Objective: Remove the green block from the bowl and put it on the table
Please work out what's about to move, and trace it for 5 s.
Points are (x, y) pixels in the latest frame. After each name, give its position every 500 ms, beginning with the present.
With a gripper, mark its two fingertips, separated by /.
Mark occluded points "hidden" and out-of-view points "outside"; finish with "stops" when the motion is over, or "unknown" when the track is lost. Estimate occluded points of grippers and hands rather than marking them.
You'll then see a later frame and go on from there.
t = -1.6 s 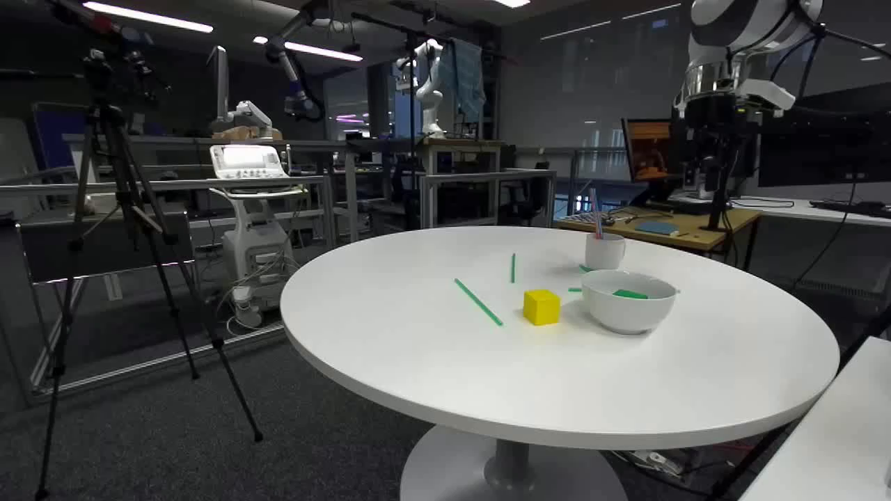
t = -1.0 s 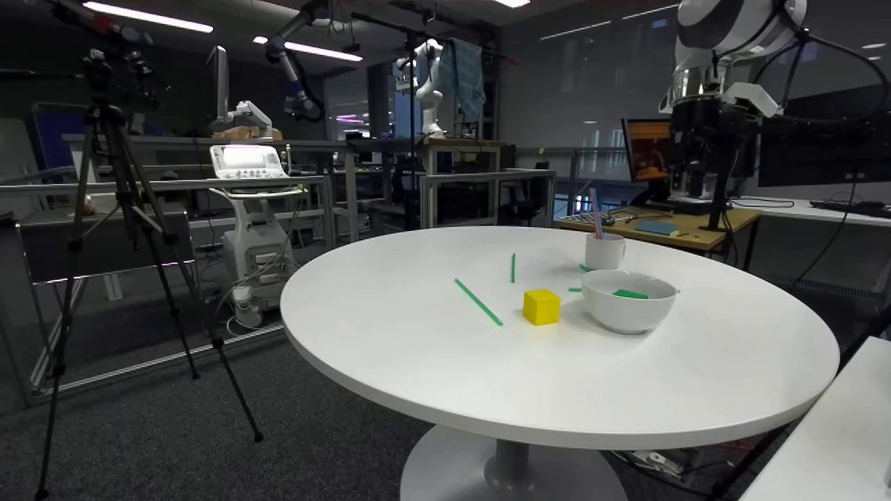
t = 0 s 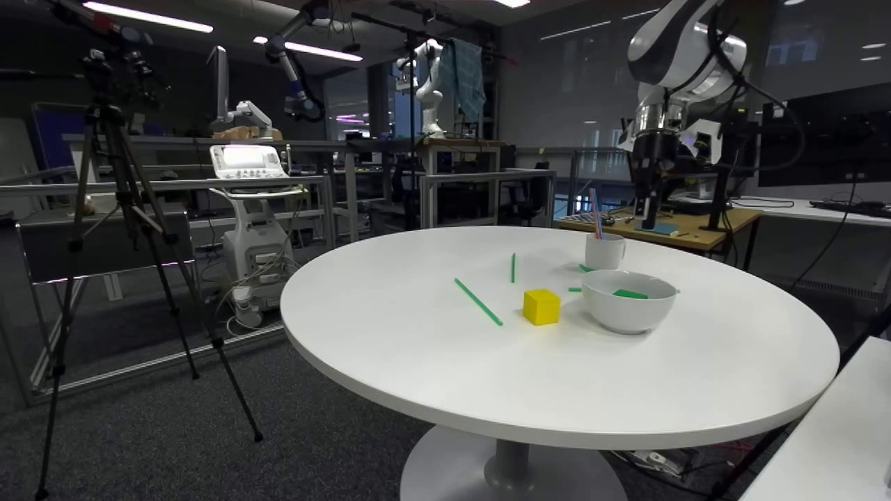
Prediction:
gripper: (647, 230)/(641, 221) (641, 231)/(631, 229) (638, 239)/(623, 245) (635, 250)/(613, 257) (624, 254)/(596, 261) (626, 259)/(596, 265) (632, 271)/(600, 275) (631, 271)/(600, 276) (636, 285)/(604, 289) (636, 290)/(604, 294) (638, 293)/(605, 297)

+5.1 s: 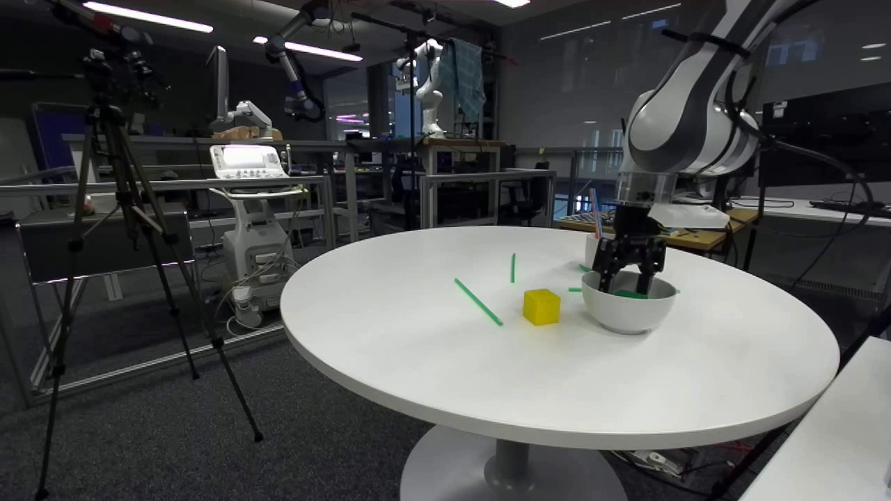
green block: (629, 306) (629, 306) (629, 306) (628, 305) (615, 280) (602, 256) (592, 235) (579, 221) (566, 218) (552, 226) (539, 233)
gripper: (639, 294)/(605, 297) (642, 300)/(607, 302) (636, 307)/(613, 308) (634, 306)/(613, 307) (625, 283)/(606, 284) (617, 255)/(600, 257) (606, 234)/(590, 237) (594, 221)/(579, 224) (575, 212)/(560, 216) (553, 212)/(540, 216) (546, 227)/(534, 232)

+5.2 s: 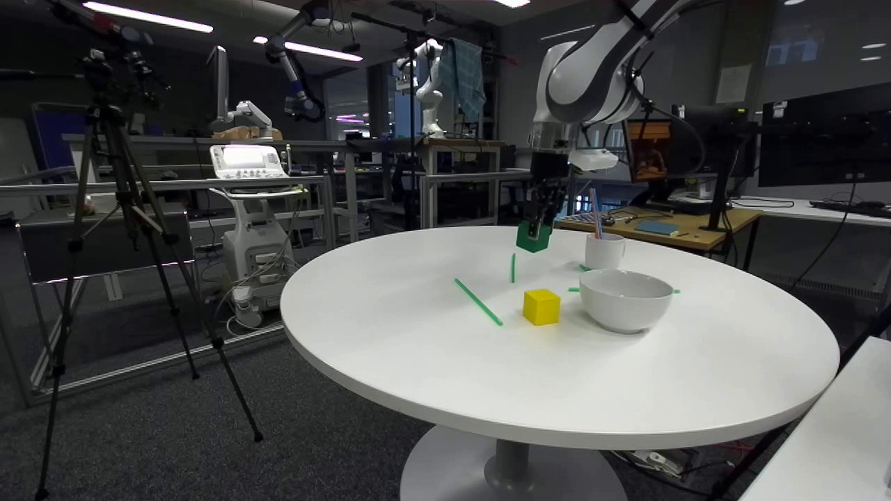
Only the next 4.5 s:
green block: (533, 237) (530, 250) (530, 260) (532, 264) (534, 272) (537, 274) (547, 284) stops
gripper: (545, 234)/(533, 239) (543, 248)/(531, 253) (542, 255)/(530, 260) (543, 259)/(532, 265) (546, 268)/(534, 274) (548, 271)/(537, 277) (552, 264)/(533, 273) (549, 257)/(530, 266) (541, 219)/(521, 226) (537, 199)/(517, 206)

